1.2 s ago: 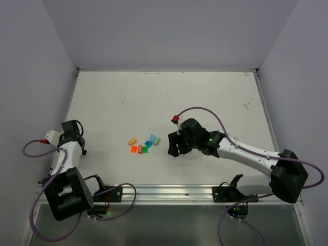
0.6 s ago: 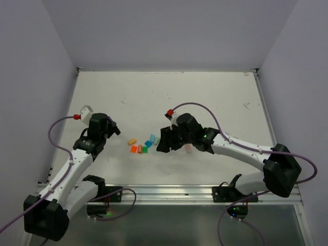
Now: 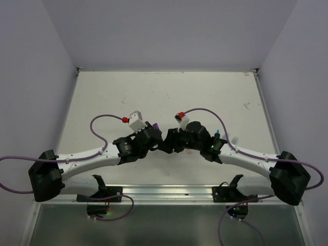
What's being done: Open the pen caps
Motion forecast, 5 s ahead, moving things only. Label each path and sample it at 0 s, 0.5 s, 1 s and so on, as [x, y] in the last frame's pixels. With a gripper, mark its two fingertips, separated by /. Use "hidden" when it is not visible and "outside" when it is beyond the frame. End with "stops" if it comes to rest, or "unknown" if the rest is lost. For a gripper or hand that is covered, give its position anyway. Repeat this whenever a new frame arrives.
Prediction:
black highlighter with purple tip: hidden hidden hidden [166, 141] [166, 142] [166, 142] [169, 146] [174, 150] [179, 147] hidden hidden
purple pen cap: [155, 127] [159, 129] [160, 130] [160, 131] hidden hidden hidden hidden hidden hidden hidden
robot's left gripper: [156, 133]/[159, 132] [163, 136]/[166, 134] [162, 138]/[164, 136] [145, 132]/[157, 123] [150, 133]/[161, 127] [158, 133]/[164, 130] [159, 130]/[162, 128] [140, 118]/[143, 116] [127, 135]/[131, 132] [122, 151]/[125, 148] [118, 152]/[129, 143]
robot's right gripper: [158, 147]/[165, 145] [164, 142]/[169, 141] [164, 144]/[164, 143] [165, 143]/[166, 143] [165, 146]/[166, 145] [165, 146]/[166, 146] [165, 146]/[166, 145] [173, 155]/[174, 154] [178, 152]/[180, 152] [183, 149]/[186, 149] [179, 150]/[192, 147]

